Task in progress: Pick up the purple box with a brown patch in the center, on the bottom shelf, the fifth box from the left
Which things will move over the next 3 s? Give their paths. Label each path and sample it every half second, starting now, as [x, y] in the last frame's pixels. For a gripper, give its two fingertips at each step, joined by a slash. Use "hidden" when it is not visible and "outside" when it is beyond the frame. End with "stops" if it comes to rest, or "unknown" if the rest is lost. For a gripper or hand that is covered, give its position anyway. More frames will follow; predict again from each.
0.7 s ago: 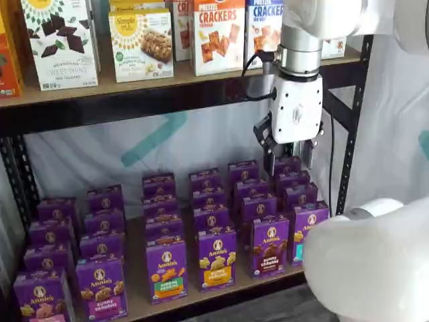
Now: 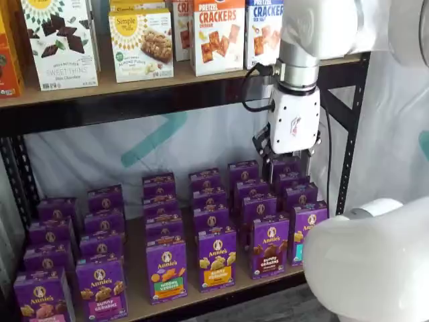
robot gripper: [269, 184]/[306, 176] [265, 201]/[300, 194] [263, 217]/[296, 210] [262, 228]/[293, 221] [262, 232]/[292, 226] [262, 237]/[290, 231] [262, 240]/[290, 233]

